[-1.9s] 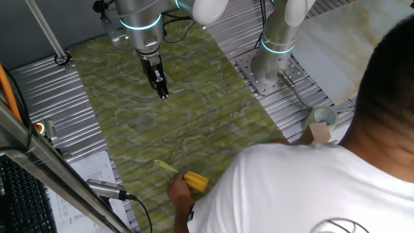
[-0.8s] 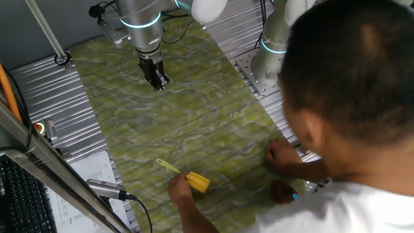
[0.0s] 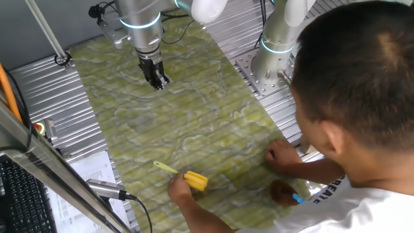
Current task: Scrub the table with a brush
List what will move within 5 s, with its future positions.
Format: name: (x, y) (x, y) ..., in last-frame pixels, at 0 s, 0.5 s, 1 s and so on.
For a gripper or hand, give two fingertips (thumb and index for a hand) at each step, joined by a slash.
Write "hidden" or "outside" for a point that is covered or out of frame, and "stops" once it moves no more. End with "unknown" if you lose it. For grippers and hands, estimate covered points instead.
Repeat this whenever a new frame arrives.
yellow sponge brush with green handle: (182, 175) (184, 176) (185, 176) (185, 176) (185, 176) (182, 175) (176, 167) (171, 141) (182, 127) (190, 122) (175, 139)
hand on the left: (183, 173)/(177, 175) (184, 174)/(177, 175) (185, 174)/(178, 175) (185, 174)/(179, 175) (185, 174)/(178, 175) (182, 173)/(176, 174) (177, 165)/(170, 166) (171, 139)/(165, 140) (182, 126)/(175, 128) (190, 121)/(184, 122) (174, 136)/(168, 138)
gripper: (157, 89)/(157, 89) (157, 90)/(157, 90) (155, 91)/(155, 91) (149, 95)/(149, 95) (140, 102)/(140, 102) (139, 113)/(139, 113) (139, 127)/(139, 127) (137, 135)/(137, 135) (137, 135)/(137, 135) (141, 130)/(137, 133) (151, 125)/(146, 128)

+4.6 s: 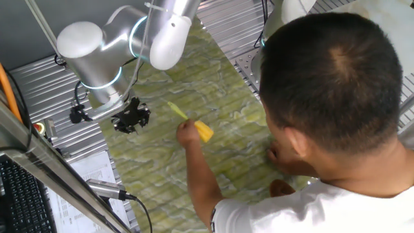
yellow sponge brush with green handle: (191, 122) (171, 143) (188, 116) (180, 127) (186, 122) (191, 118) (185, 127) (182, 131) (194, 121) (190, 126) (188, 129)
hand on the left: (191, 120)/(185, 122) (170, 140)/(164, 142) (188, 115)/(181, 117) (179, 124)/(172, 126) (186, 118)/(179, 121) (191, 114)/(185, 117) (184, 123)/(178, 126) (181, 128)/(176, 131) (193, 118)/(187, 121) (188, 122)/(182, 126) (187, 127)/(181, 129)
gripper: (143, 129)/(139, 132) (153, 124)/(149, 127) (153, 125)/(148, 129) (156, 121)/(148, 129) (164, 113)/(156, 121) (176, 110)/(168, 117) (172, 115)/(163, 122) (175, 113)/(167, 121) (174, 114)/(166, 122) (183, 110)/(175, 117) (182, 115)/(174, 123)

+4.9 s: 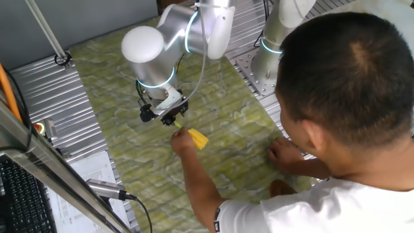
yellow sponge brush with green handle: (187, 131) (194, 124) (194, 125) (191, 129) (191, 130) (193, 131) (192, 131) (188, 127) (188, 128) (189, 129) (188, 133)
brown bristle brush with blue handle: (304, 198) (304, 198) (304, 198) (304, 198) (304, 198) (304, 198) (304, 198) (304, 198) (304, 198) (304, 198) (322, 208)
hand on the left: (185, 128)/(179, 131) (193, 120)/(187, 123) (193, 122)/(186, 124) (189, 125)/(183, 128) (189, 126)/(183, 129) (190, 127)/(185, 130) (188, 131)/(181, 133) (191, 164)/(182, 164) outside outside outside
hand on the right: (269, 151)/(272, 146) (269, 151)/(272, 146) (269, 151)/(272, 146) (269, 151)/(272, 146) (269, 151)/(272, 146) (269, 151)/(272, 146) (269, 151)/(272, 146) (269, 152)/(272, 148) (272, 155)/(274, 150) (304, 201)/(299, 186) (338, 222)/(325, 208)

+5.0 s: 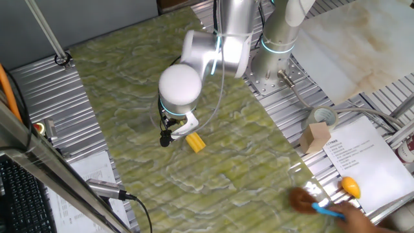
yellow sponge brush with green handle: (188, 133) (183, 129) (178, 129) (179, 133) (187, 137) (185, 136) (180, 134) (178, 133) (176, 132) (180, 135) (189, 140)
brown bristle brush with blue handle: (322, 208) (327, 206) stops
hand on the right: (338, 222)/(325, 208) (347, 221)/(332, 206) (351, 223)/(337, 206) (350, 224)/(339, 207) (348, 224)/(341, 207) (349, 224)/(341, 206) (350, 224)/(340, 206) (350, 223)/(339, 206) (349, 222)/(339, 206) stops
gripper: (179, 118)/(177, 120) (176, 113)/(174, 115) (169, 114)/(167, 115) (171, 117)/(169, 118) (181, 121)/(178, 123) (183, 122)/(180, 124) (172, 119)/(170, 120) (166, 114)/(164, 116) (167, 115)/(164, 116) (172, 118)/(170, 120) (184, 123)/(182, 124)

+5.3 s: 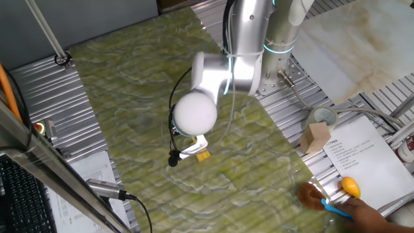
yellow sponge brush with green handle: (194, 142) (185, 137) (178, 132) (187, 133) (197, 134) (206, 135) (206, 134) (197, 128) (193, 120) (199, 126) (206, 131)
gripper: (186, 124)/(183, 125) (174, 118)/(172, 120) (166, 114)/(164, 115) (171, 113)/(169, 114) (190, 117)/(188, 118) (202, 119)/(200, 120) (197, 117)/(194, 119) (185, 108)/(183, 109) (185, 103)/(182, 105) (195, 107)/(193, 109) (202, 116)/(200, 117)

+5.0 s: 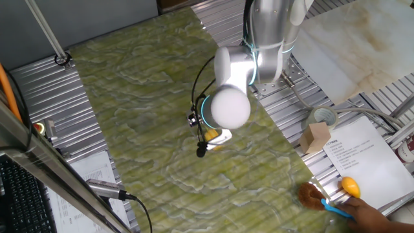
yellow sponge brush with green handle: (206, 131) (200, 133) (191, 133) (182, 126) (180, 127) (181, 138) (180, 139) (178, 133) (177, 129) (179, 126) (184, 138)
small orange mango: (351, 187) (351, 187) (351, 187) (351, 187) (351, 187) (351, 187) (351, 187) (351, 187) (351, 187) (351, 185) (358, 182)
hand on the right: (347, 223)/(336, 206) (347, 223)/(336, 206) (347, 223)/(336, 206) (347, 223)/(336, 206) (347, 223)/(336, 206) (347, 223)/(336, 206) (347, 223)/(336, 206) (347, 224)/(337, 207) (347, 224)/(337, 207) (352, 195)/(349, 174) (358, 192)/(353, 172)
gripper: (201, 115)/(198, 116) (200, 118)/(198, 119) (186, 117)/(184, 118) (173, 110)/(170, 112) (170, 112)/(168, 113) (174, 120)/(171, 122) (184, 128)/(181, 130) (179, 123)/(177, 125) (170, 114)/(167, 115) (170, 111)/(168, 113) (180, 122)/(177, 123)

